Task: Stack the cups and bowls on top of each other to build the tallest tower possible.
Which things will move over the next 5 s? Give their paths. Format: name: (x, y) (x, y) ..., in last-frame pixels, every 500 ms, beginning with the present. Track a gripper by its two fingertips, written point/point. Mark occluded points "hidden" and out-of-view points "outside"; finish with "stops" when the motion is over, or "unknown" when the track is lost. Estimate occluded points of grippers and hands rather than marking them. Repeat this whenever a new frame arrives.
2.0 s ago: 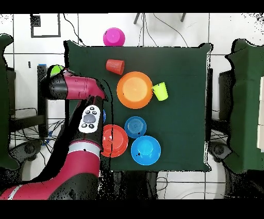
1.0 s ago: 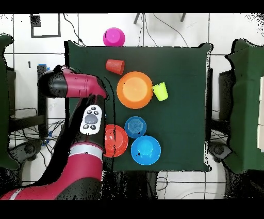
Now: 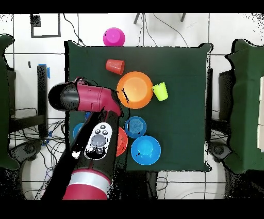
gripper: (91, 83)/(98, 87) (88, 92)/(96, 97) (91, 106)/(96, 113) (113, 113)/(117, 121) (125, 116)/(128, 125) (124, 119)/(127, 127) (123, 120)/(126, 128) (120, 121)/(123, 129) (122, 123)/(124, 131) stops

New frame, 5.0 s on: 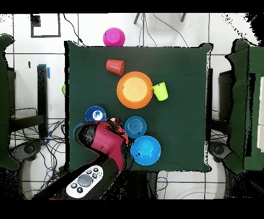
gripper: (123, 123)/(125, 131) (120, 121)/(121, 129) (115, 118)/(116, 125) (117, 112)/(118, 120) (118, 111)/(119, 119) (118, 111)/(119, 119) (109, 111)/(110, 119) (103, 111)/(105, 119) (112, 112)/(113, 120) (120, 116)/(121, 123) (117, 119)/(119, 127)

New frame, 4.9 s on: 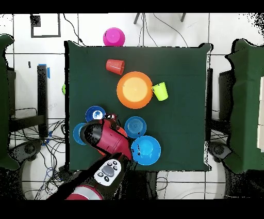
red bowl: (112, 141) (112, 141) (112, 141) (113, 139) (115, 140) (121, 143) (120, 141) (116, 142) (111, 144) (113, 144) (121, 144)
translucent blue cup: (135, 127) (135, 127) (135, 127) (137, 126) (138, 126) (139, 125) (140, 124) stops
blue bowl: (146, 150) (146, 150) (146, 150) (146, 150) (146, 150) (153, 150) stops
gripper: (119, 118)/(120, 126) (114, 120)/(116, 128) (116, 120)/(118, 127) (122, 122)/(123, 130) (123, 124)/(124, 130) (123, 126)/(123, 128) (121, 125)/(121, 126) (116, 126)/(116, 126) (109, 128)/(109, 128) (111, 128)/(111, 128) (121, 129)/(121, 129)

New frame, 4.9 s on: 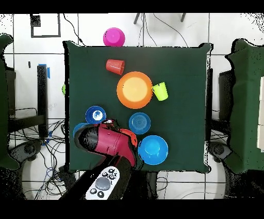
red bowl: (120, 145) (126, 140) (131, 132) (138, 118) (142, 116) (144, 115) (144, 113) (143, 110) (141, 107) (141, 102) (141, 100)
gripper: (119, 129)/(119, 129) (125, 127)/(125, 127) (130, 114)/(130, 114) (134, 100)/(134, 100) (139, 98)/(139, 98) (142, 98)/(142, 98) (141, 96)/(141, 96) (139, 93)/(139, 93) (137, 89)/(137, 89) (135, 86)/(135, 86) (136, 83)/(136, 83)

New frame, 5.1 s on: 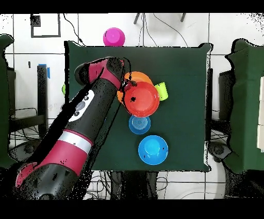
red bowl: (141, 99) (141, 98) (140, 97) (139, 97) (138, 98) (136, 98) (135, 100) (135, 99) (137, 97) (138, 96) (137, 94)
gripper: (136, 83)/(136, 83) (135, 81)/(135, 81) (133, 81)/(133, 81) (133, 81)/(133, 81) (133, 81)/(133, 81) (133, 81)/(133, 81) (131, 83)/(131, 83) (132, 81)/(132, 81) (135, 79)/(135, 79) (136, 79)/(136, 79) (134, 76)/(134, 76)

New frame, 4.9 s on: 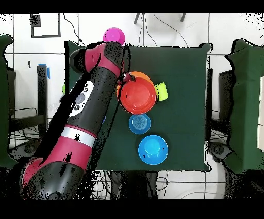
red bowl: (137, 95) (134, 88) (134, 86) (135, 88) (137, 88) (140, 89) (141, 89) (141, 89) (141, 89) (140, 90) (138, 92)
gripper: (135, 77)/(135, 77) (131, 69)/(131, 69) (131, 68)/(131, 68) (131, 70)/(131, 70) (134, 71)/(134, 71) (136, 73)/(136, 73) (136, 73)/(136, 73) (136, 73)/(136, 73) (135, 73)/(135, 73) (135, 74)/(135, 74) (133, 77)/(133, 77)

